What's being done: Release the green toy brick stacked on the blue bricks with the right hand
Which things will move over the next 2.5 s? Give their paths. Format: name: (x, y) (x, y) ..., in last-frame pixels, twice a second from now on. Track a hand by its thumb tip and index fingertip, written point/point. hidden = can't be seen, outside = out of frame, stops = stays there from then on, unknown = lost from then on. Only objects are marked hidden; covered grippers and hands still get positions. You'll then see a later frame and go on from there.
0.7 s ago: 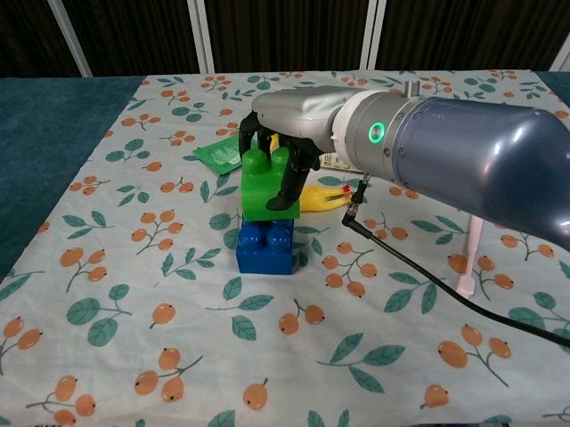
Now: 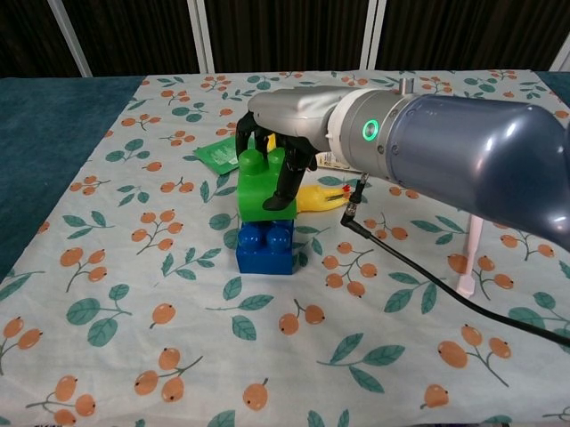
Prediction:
green toy brick: (266, 186) (262, 188) (259, 194) (261, 203) stops
five-fingered robot hand: (267, 206)/(241, 157) (262, 208)/(238, 159) (259, 214)/(236, 166) (261, 224)/(239, 176) (270, 222)/(242, 164) (297, 210)/(253, 111)

